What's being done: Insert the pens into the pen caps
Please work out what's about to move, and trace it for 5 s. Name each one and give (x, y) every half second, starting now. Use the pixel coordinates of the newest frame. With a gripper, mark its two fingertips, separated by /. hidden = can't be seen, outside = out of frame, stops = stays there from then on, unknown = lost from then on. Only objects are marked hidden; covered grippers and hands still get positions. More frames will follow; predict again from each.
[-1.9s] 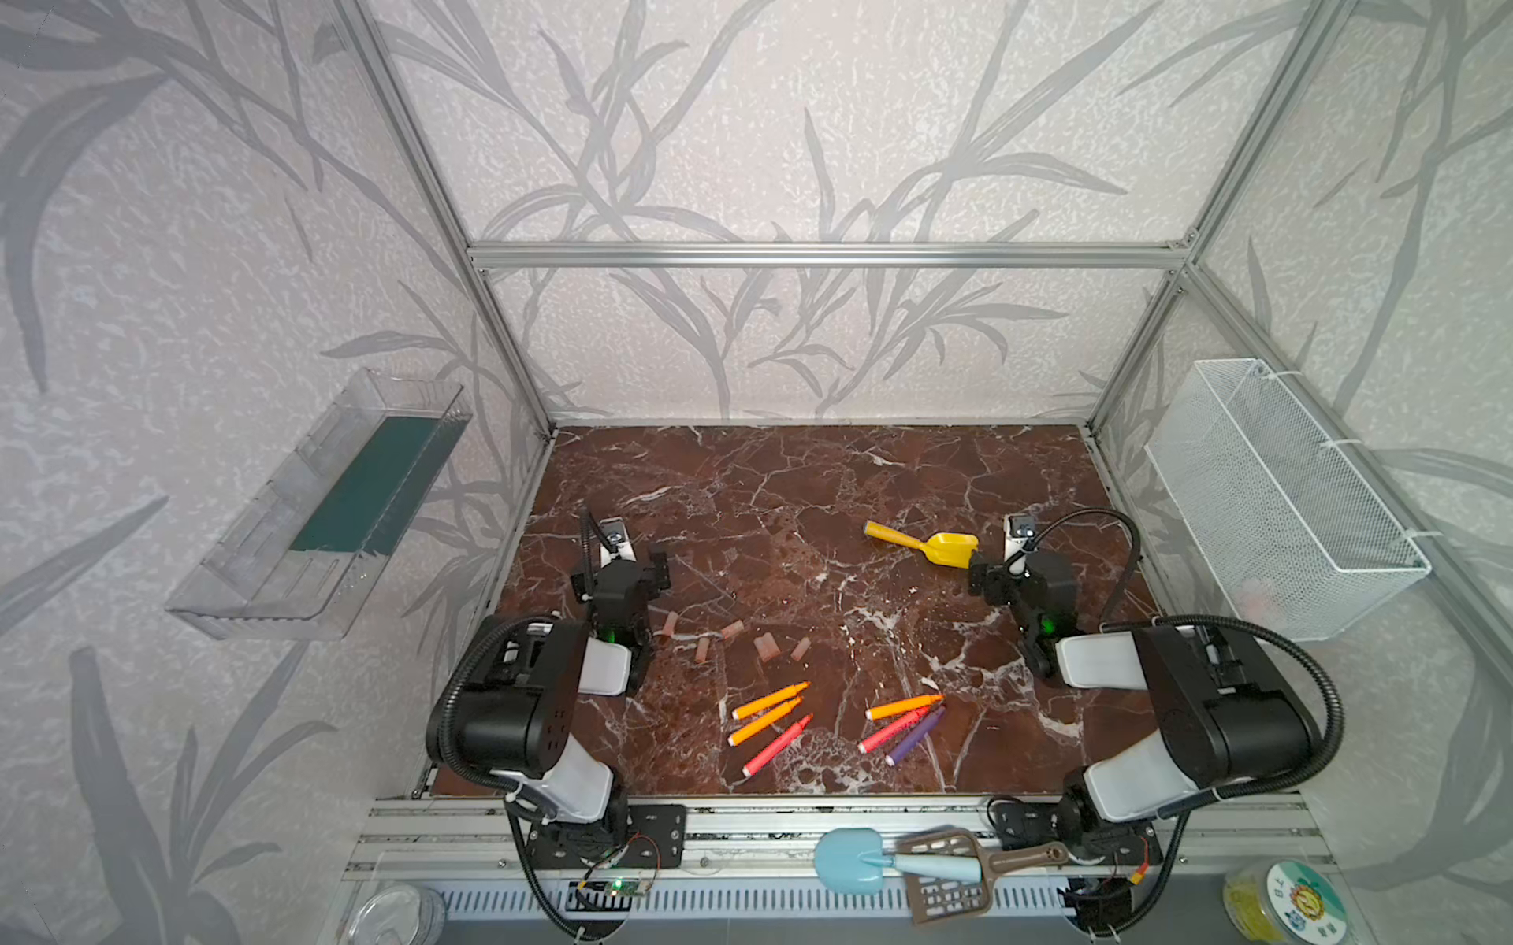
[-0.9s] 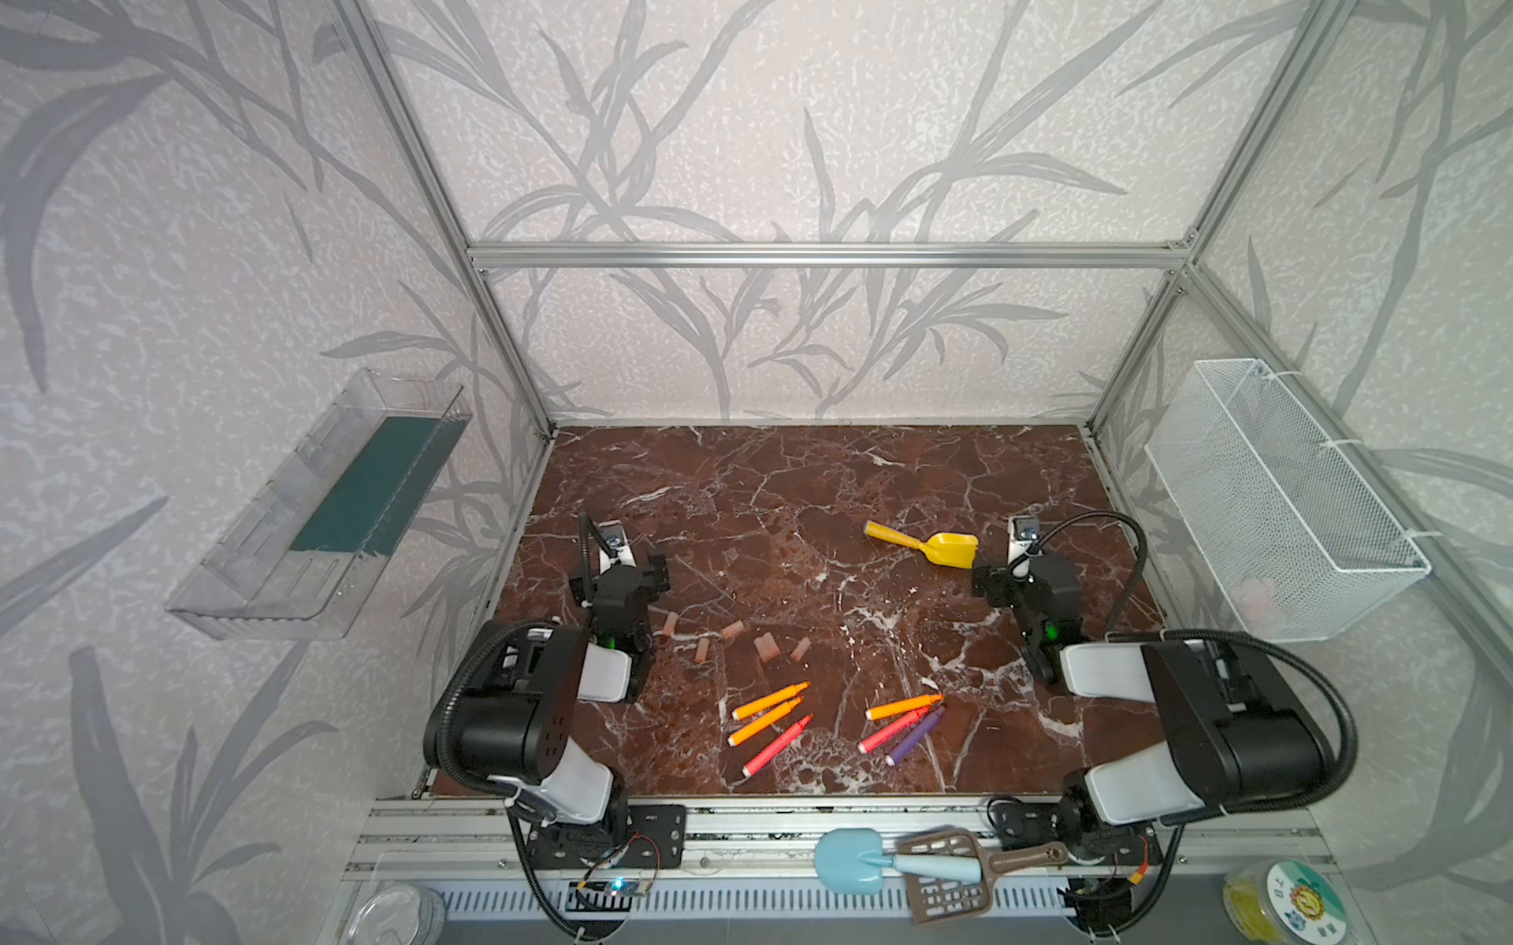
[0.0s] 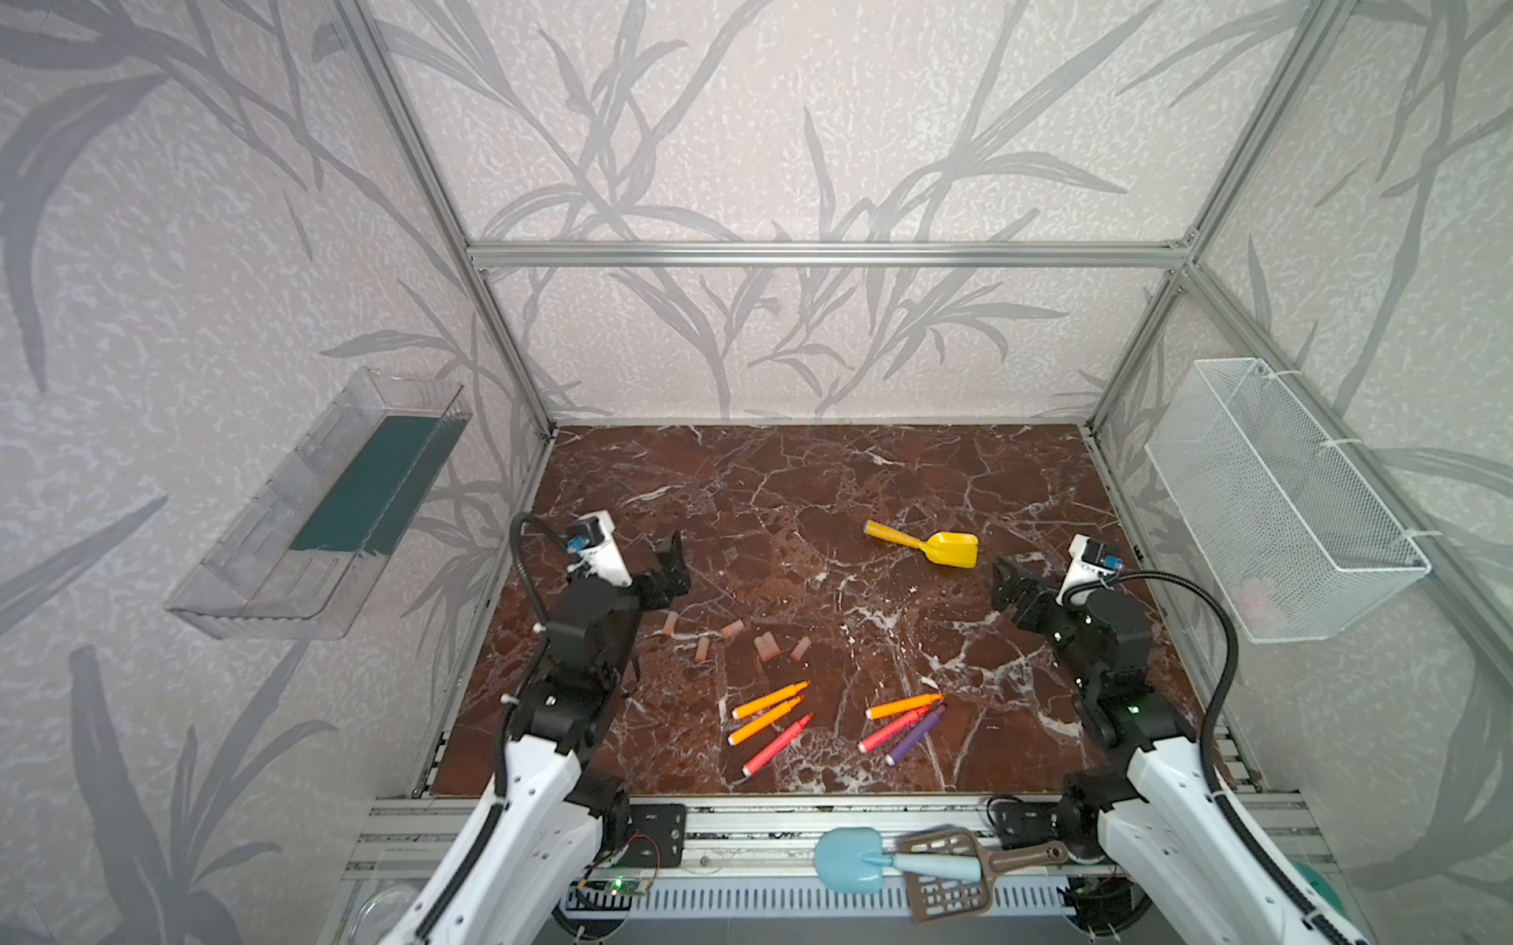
pink highlighter pen: (778, 747) (778, 747) (778, 747) (778, 747) hidden hidden hidden hidden hidden (840, 616) (861, 609)
left gripper: (617, 539)/(678, 532) (644, 585)/(696, 580) (703, 656)/(744, 662) (770, 718)/(798, 736) (778, 731)/(800, 754) (778, 732)/(797, 756) (779, 735)/(793, 752) (785, 732)/(794, 743) (844, 651)/(856, 660) (828, 626)/(844, 633) (845, 624)/(859, 631)
right gripper: (998, 560)/(1045, 565) (986, 560)/(1030, 563) (985, 557)/(1024, 561) (988, 557)/(1024, 562) (988, 559)/(1024, 562) (988, 560)/(1024, 562) (988, 559)/(1024, 562) (992, 558)/(1027, 562) (988, 568)/(1030, 565) (960, 579)/(995, 573) (880, 610)/(916, 600)

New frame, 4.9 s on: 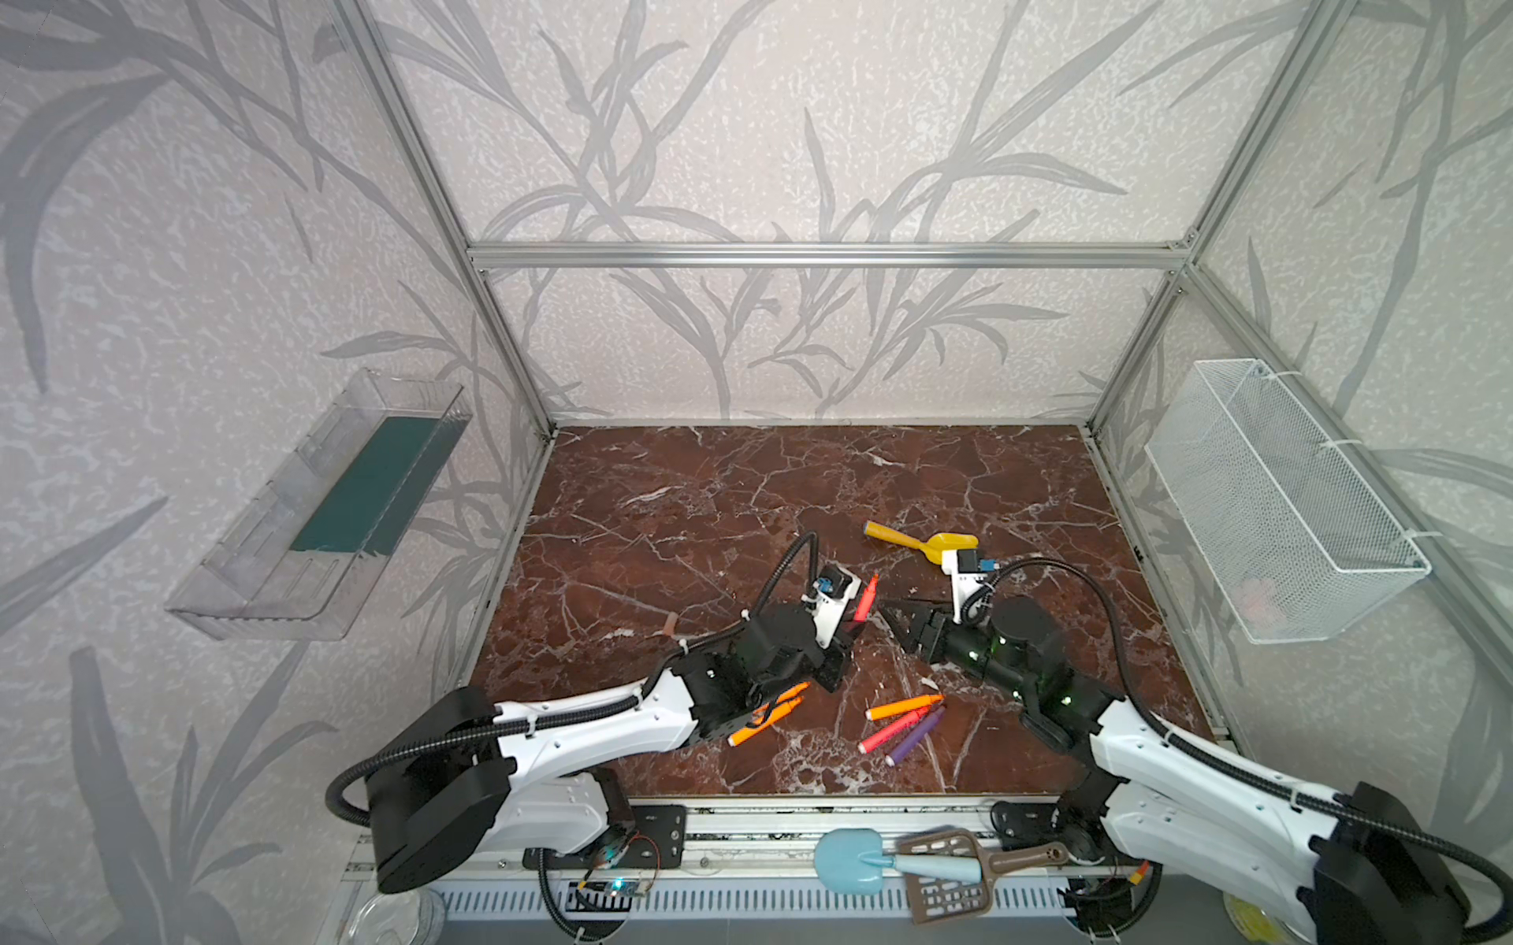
pink highlighter pen: (860, 610) (867, 608) (875, 610) (877, 610) (868, 617) (868, 619) (792, 589) (711, 577) (695, 575) stops
left gripper: (844, 624)/(858, 631) (849, 624)/(863, 632) (856, 626)/(870, 636) (858, 626)/(872, 636) (851, 633)/(865, 640) (851, 633)/(865, 642) (783, 597)/(799, 601) (705, 584)/(722, 581) (690, 582)/(707, 577) stops
right gripper: (882, 610)/(917, 600) (871, 613)/(905, 601) (860, 614)/(891, 602) (863, 612)/(891, 605) (858, 624)/(884, 607) (860, 630)/(886, 611) (872, 616)/(900, 608) (852, 640)/(871, 630) (803, 651)/(820, 637) (769, 654)/(787, 639) (773, 653)/(793, 640)

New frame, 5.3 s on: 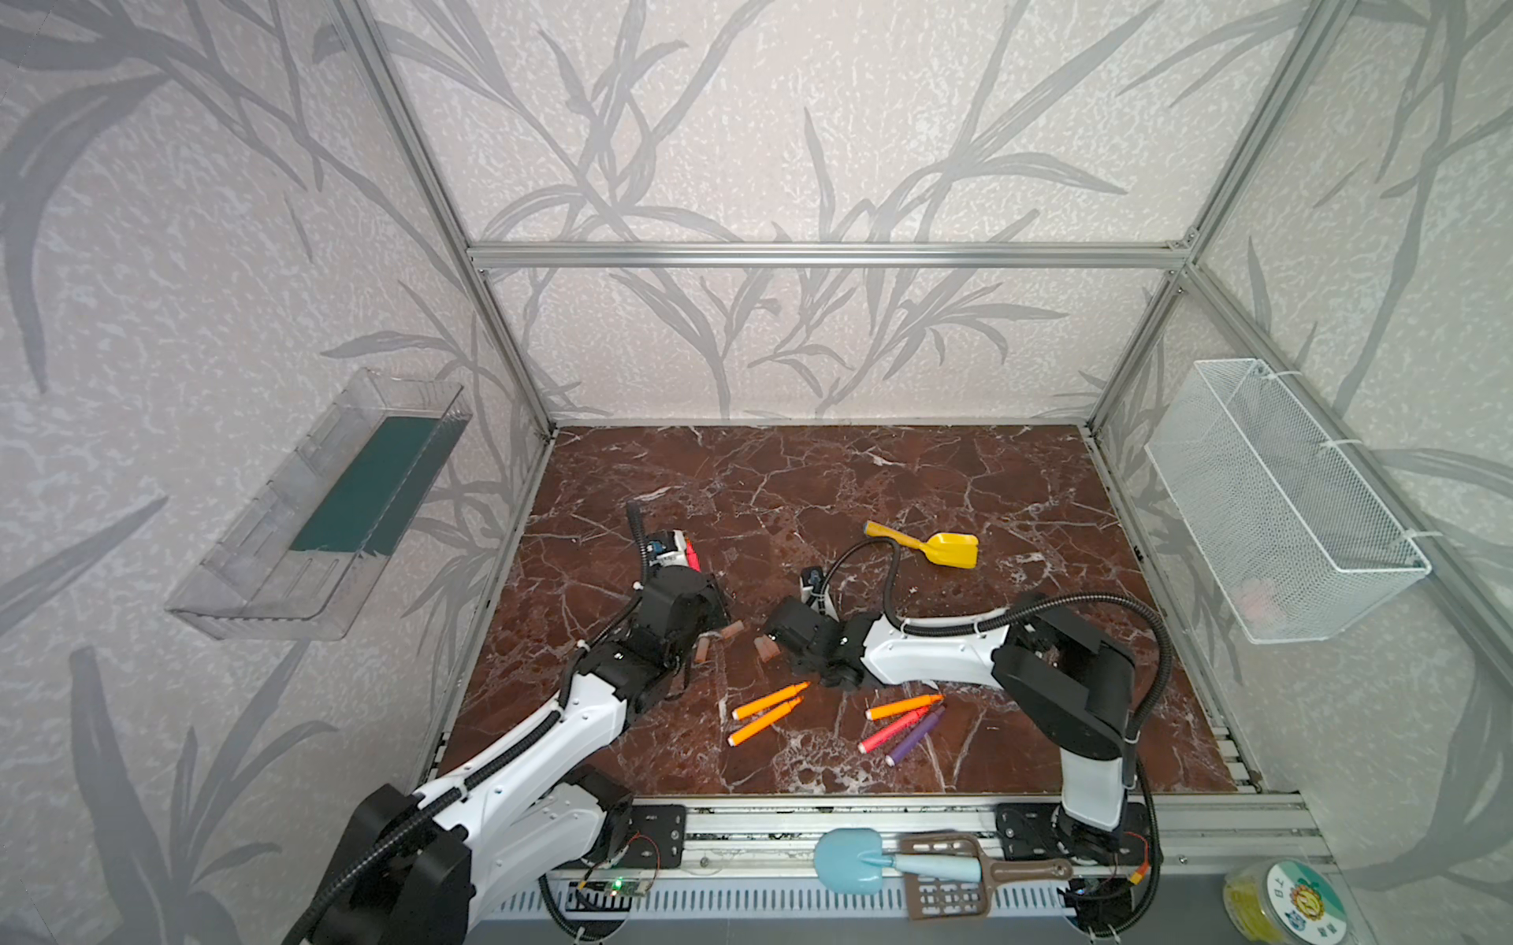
pink highlighter pen: (697, 574) (697, 574) (700, 574) (745, 585) (812, 624) (872, 675) (824, 645) (714, 592) (695, 598) stops
left gripper: (690, 581)/(707, 576) (693, 581)/(709, 576) (693, 581)/(709, 576) (739, 593)/(756, 591) (803, 632)/(820, 634) (861, 684)/(877, 690) (815, 655)/(833, 657) (707, 603)/(723, 601) (688, 607)/(704, 602) stops
right gripper: (783, 652)/(801, 640) (790, 650)/(801, 640) (794, 643)/(804, 633) (846, 625)/(854, 615) (893, 611)/(901, 602) (915, 606)/(924, 598) (903, 599)/(912, 592) (822, 599)/(830, 577) (791, 616)/(800, 593) (791, 628)/(798, 606) (797, 647)/(800, 626)

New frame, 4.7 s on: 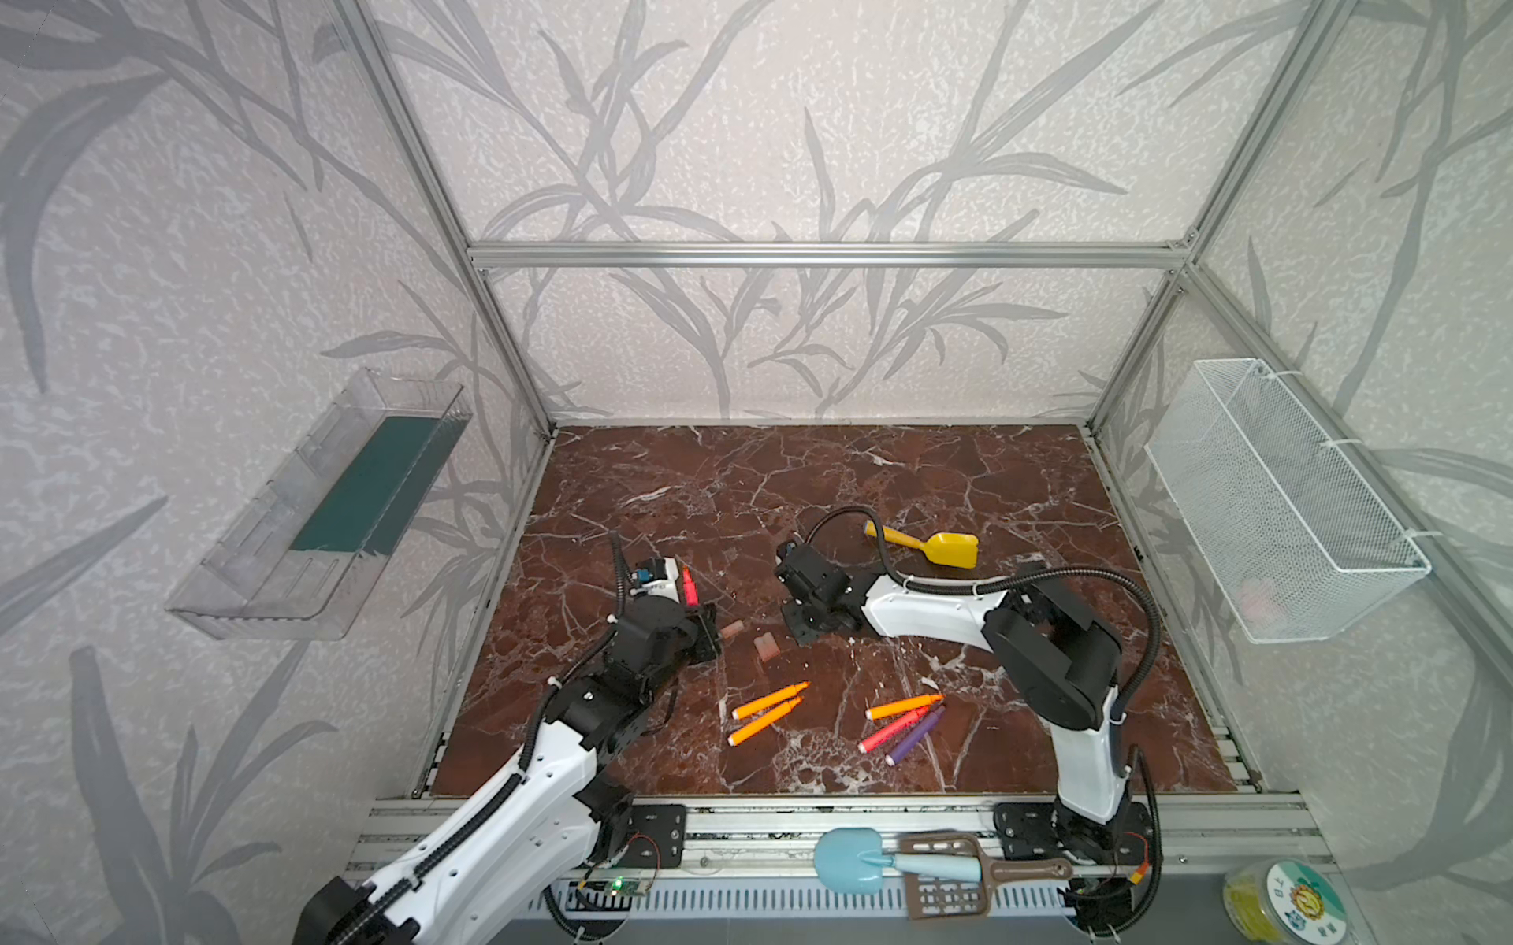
right gripper: (794, 640)/(799, 619) (798, 652)/(801, 631) (790, 656)/(794, 637) (787, 659)/(792, 640) (778, 658)/(784, 639) (775, 663)/(782, 644) (777, 674)/(784, 655) (800, 693)/(806, 672) (795, 689)/(800, 668) (781, 672)/(787, 651) (772, 655)/(779, 636)

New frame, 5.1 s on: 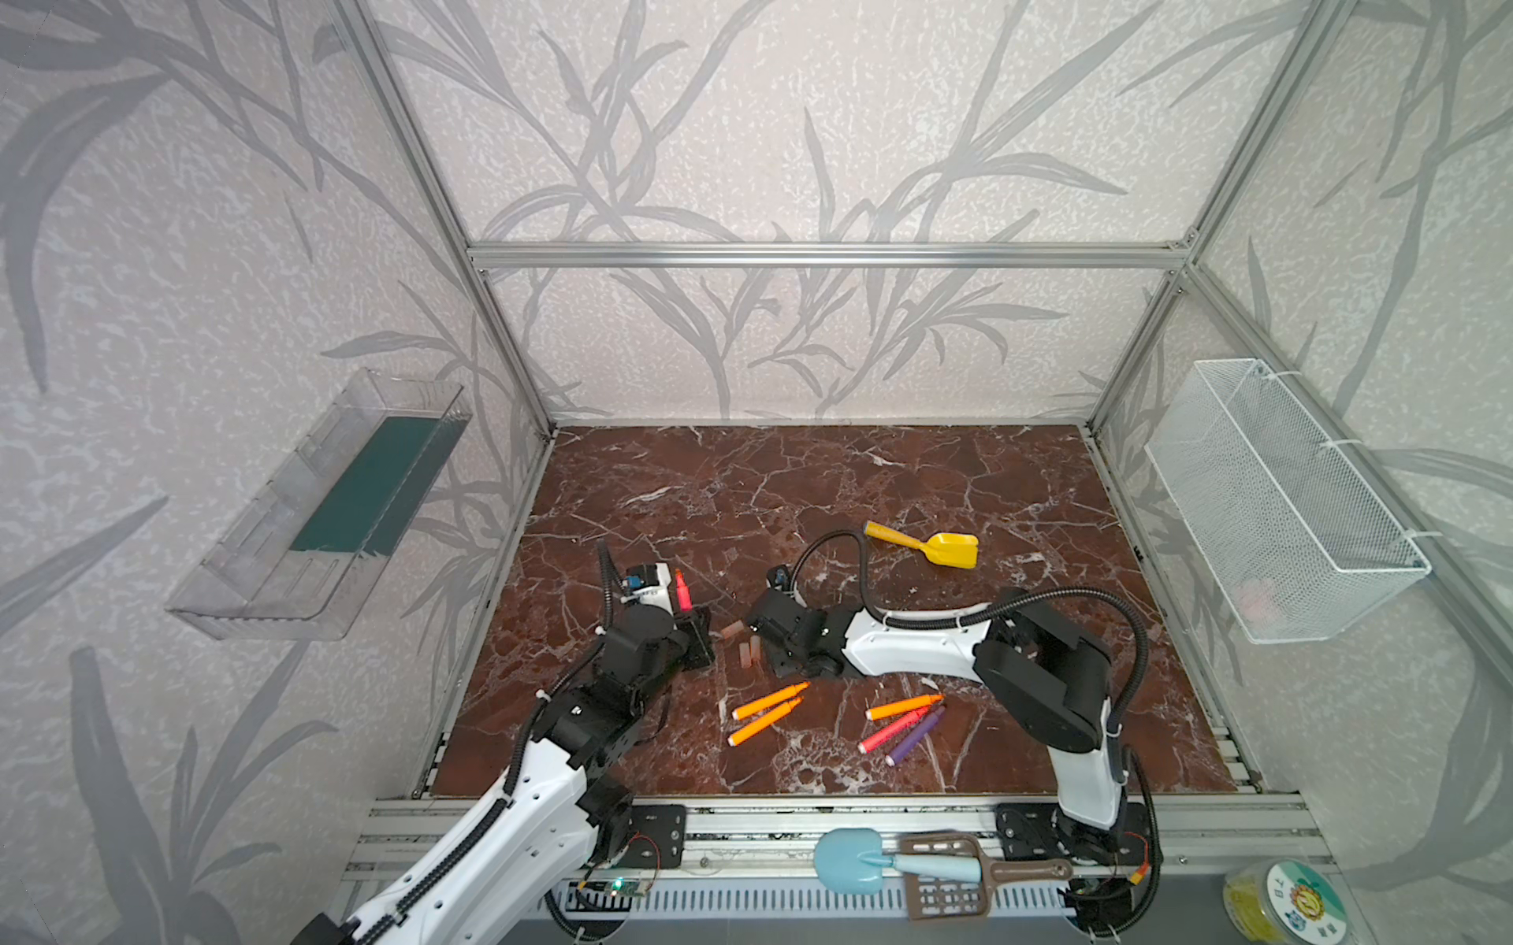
pink highlighter pen: (686, 602) (686, 602) (686, 602) (686, 602) (686, 602) (686, 602) (686, 603) (687, 604) (724, 626) (817, 672) (878, 677)
left gripper: (678, 612)/(695, 610) (678, 612)/(695, 610) (678, 612)/(695, 610) (678, 612)/(695, 610) (678, 612)/(695, 610) (678, 612)/(695, 610) (679, 612)/(695, 610) (680, 614)/(697, 611) (716, 633)/(733, 632) (807, 679)/(824, 685) (869, 685)/(886, 691)
right gripper: (771, 652)/(778, 633) (778, 650)/(786, 631) (786, 647)/(795, 630) (791, 644)/(800, 629) (787, 643)/(797, 631) (787, 643)/(797, 633) (788, 644)/(797, 634) (789, 648)/(798, 639) (823, 644)/(832, 635) (893, 615)/(901, 606) (901, 619)/(910, 610)

